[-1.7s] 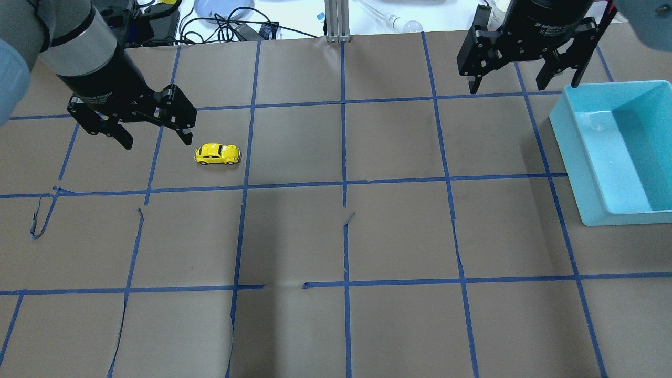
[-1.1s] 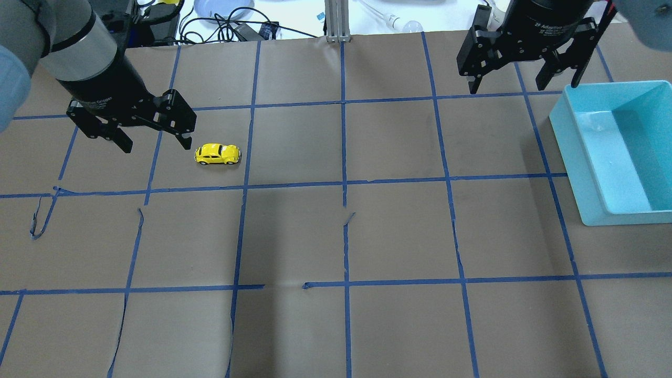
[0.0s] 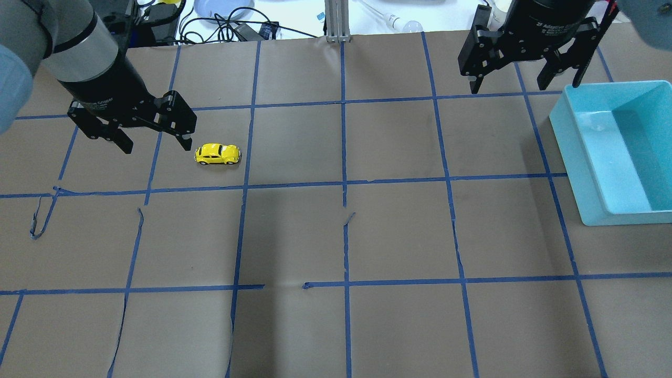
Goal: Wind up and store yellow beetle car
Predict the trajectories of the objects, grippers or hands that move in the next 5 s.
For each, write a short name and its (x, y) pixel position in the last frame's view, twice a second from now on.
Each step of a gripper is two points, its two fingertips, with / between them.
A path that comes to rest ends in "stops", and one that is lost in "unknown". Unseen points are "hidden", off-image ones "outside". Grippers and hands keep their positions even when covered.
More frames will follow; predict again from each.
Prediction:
yellow beetle toy car: (217, 154) (217, 154) (217, 154) (217, 154) (217, 154) (217, 154) (217, 154) (218, 154) (218, 154) (225, 151) (240, 145)
robot's left gripper: (133, 150)/(187, 146) (133, 149)/(187, 146) (128, 149)/(182, 145) (133, 145)/(184, 136) (146, 155)/(187, 128) (172, 158)/(198, 127) (198, 160)/(212, 128) (208, 166)/(220, 136) (211, 166)/(221, 138) (216, 155)/(221, 142) (239, 149)/(242, 135)

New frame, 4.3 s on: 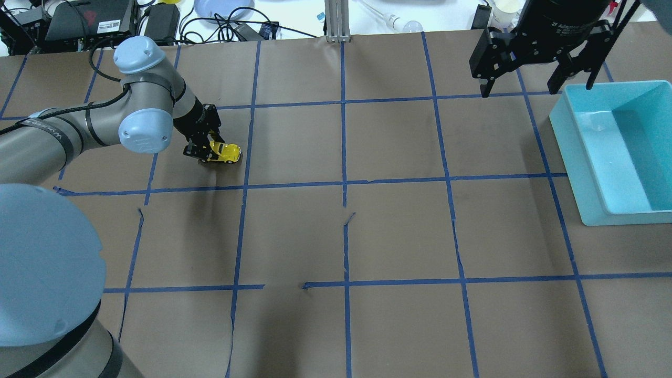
yellow beetle toy car: (218, 153) (234, 148) (248, 143) (250, 146) (251, 149) (247, 150) (242, 150) (234, 150) (217, 152) (208, 153) (211, 153)
robot's left gripper: (214, 160)/(221, 141) (226, 152)/(230, 138) (246, 148)/(249, 134) (249, 150)/(252, 136) (248, 154)/(251, 140) (243, 155)/(246, 142) (238, 154)/(241, 140) (230, 156)/(233, 142) (215, 158)/(219, 144) (203, 159)/(207, 145) (197, 160)/(203, 136)

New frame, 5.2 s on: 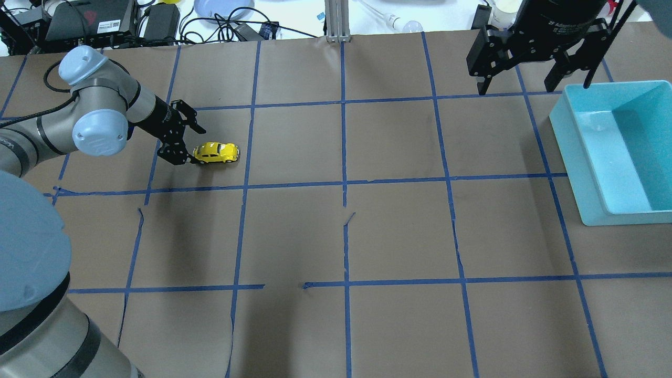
yellow beetle toy car: (216, 153) (312, 149) (393, 145) (433, 143) stops
robot's left gripper: (195, 158)/(202, 128) (171, 143)/(190, 112) (144, 112)/(186, 96) (126, 114)/(176, 103) (127, 120)/(179, 115) (144, 134)/(196, 132) (143, 143)/(196, 141) (147, 150)/(198, 148) stops
robot's right gripper: (482, 90)/(544, 88) (482, 91)/(543, 89) (483, 92)/(544, 90) (479, 97)/(537, 94) (463, 118)/(513, 113) (443, 148)/(478, 131) (439, 164)/(454, 135) (442, 159)/(439, 127) (443, 154)/(432, 124) (438, 155)/(432, 125) (436, 155)/(432, 128)

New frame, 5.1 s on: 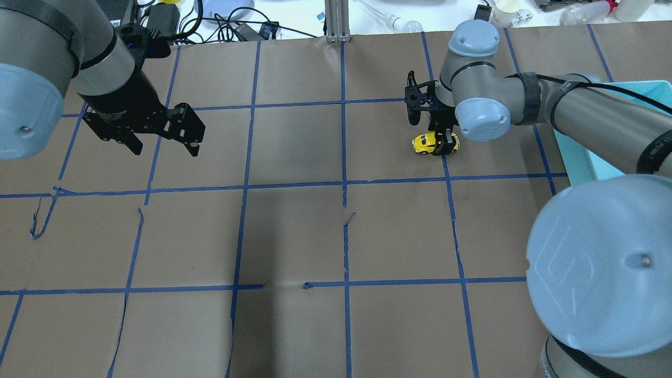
yellow beetle toy car: (436, 143) (439, 131) (444, 118) (480, 100) (541, 95) (596, 115) (620, 139) (622, 157) (619, 167) stops
robot's right gripper: (436, 154)/(432, 130) (436, 147)/(434, 133) (442, 125)/(440, 110) (482, 103)/(480, 86) (557, 101)/(553, 84) (607, 117)/(601, 101) (628, 146)/(621, 129) (628, 167)/(621, 151) (623, 174)/(616, 158) (633, 178)/(620, 145) (670, 157)/(654, 119)

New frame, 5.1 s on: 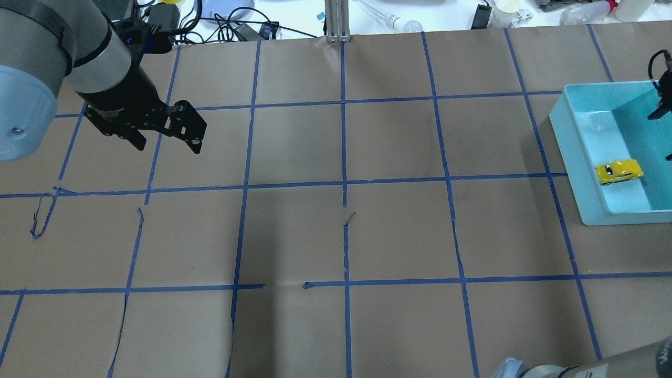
robot's left gripper: (146, 146)/(197, 149) (145, 146)/(196, 148) (144, 146)/(196, 148) (144, 146)/(195, 148) (139, 147)/(190, 148) (133, 146)/(185, 148) (128, 146)/(180, 146) stops
robot's right gripper: outside/(665, 112) outside outside (650, 117)/(644, 72) (545, 119)/(558, 77) (468, 124)/(497, 83) (451, 118)/(494, 84) (444, 108)/(502, 91) (444, 102)/(510, 99) (442, 103)/(505, 101) (434, 82)/(492, 81)

